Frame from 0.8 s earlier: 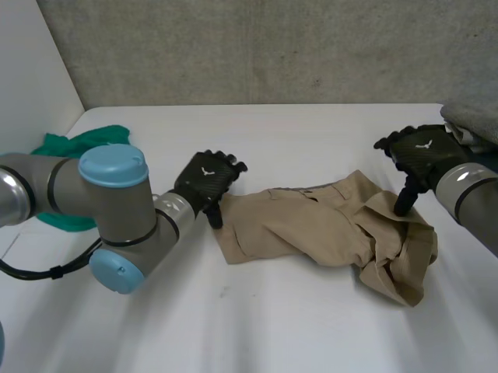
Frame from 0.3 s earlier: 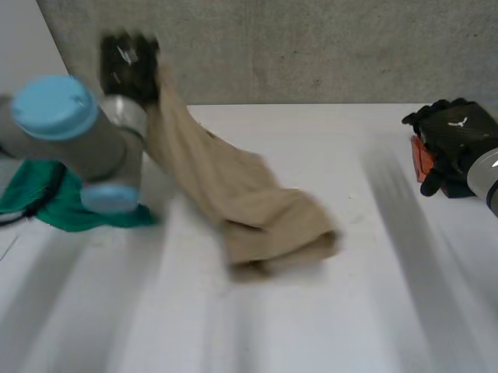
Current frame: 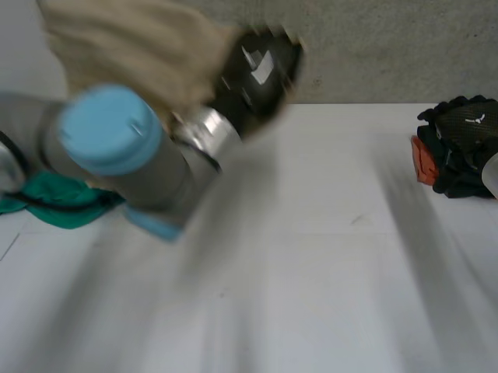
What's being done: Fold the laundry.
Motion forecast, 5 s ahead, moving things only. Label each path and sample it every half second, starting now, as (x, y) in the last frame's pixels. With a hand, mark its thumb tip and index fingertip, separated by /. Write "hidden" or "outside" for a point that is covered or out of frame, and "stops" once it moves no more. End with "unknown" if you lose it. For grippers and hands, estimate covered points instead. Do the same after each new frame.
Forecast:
khaki shorts: (148, 74) (245, 229) (239, 189) (232, 149) (226, 109) (229, 177) (234, 202) (236, 211) (233, 211) (231, 211) (235, 207)
left robot hand: (288, 84)/(300, 54) (279, 216)/(318, 137) (217, 161)/(245, 105) (155, 106)/(172, 73) (93, 51)/(100, 40) (119, 78)/(120, 65) (144, 186)/(152, 149) (159, 276)/(173, 229) (159, 293)/(172, 261) (158, 296)/(169, 269) (143, 256)/(151, 239)
right robot hand: (438, 189)/(419, 117) (410, 213)/(381, 145) (406, 164)/(381, 107) (402, 115)/(380, 70) (398, 66)/(380, 33) (356, 100)/(347, 80) (361, 188)/(336, 154) (360, 247)/(328, 209) (342, 242)/(319, 217) (338, 242)/(316, 216) (357, 219)/(336, 199)

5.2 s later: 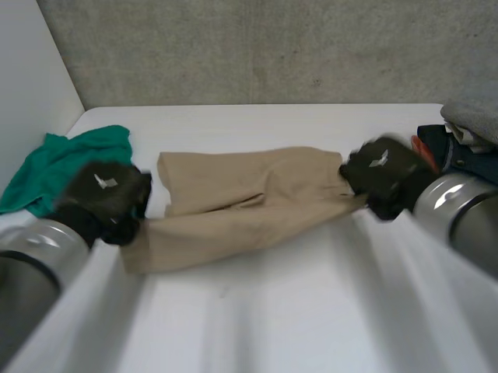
khaki shorts: (237, 204) (245, 137) (213, 116) (161, 161) (163, 186) (161, 184) (160, 177) (176, 153) (218, 105) (259, 56) (265, 62)
left robot hand: (135, 228)/(140, 216) outside outside (141, 94)/(148, 85) (140, 154)/(151, 127) (137, 233)/(151, 181) (128, 198)/(135, 168) (123, 176)/(126, 160) outside outside (144, 58)/(149, 45)
right robot hand: (369, 204)/(350, 186) (386, 85)/(374, 72) (372, 61)/(361, 33) (307, 167)/(293, 112) (274, 214)/(261, 164) (286, 212)/(269, 165) (284, 218)/(264, 161) (282, 221)/(261, 159) outside outside (335, 79)/(318, 43)

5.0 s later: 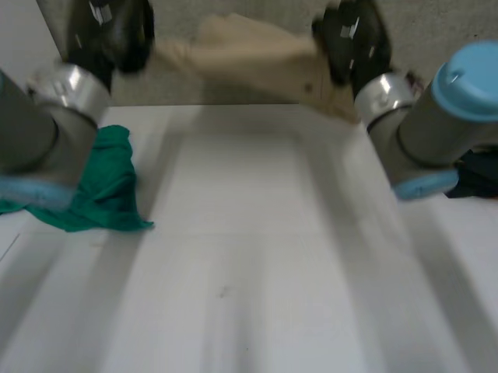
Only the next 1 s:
khaki shorts: (265, 62) (276, 166) (274, 173)
left robot hand: (144, 58)/(149, 45) (164, 194)/(170, 183) (167, 211)/(174, 200)
right robot hand: (335, 79)/(318, 43) (331, 217)/(318, 179) (347, 218)/(339, 197)

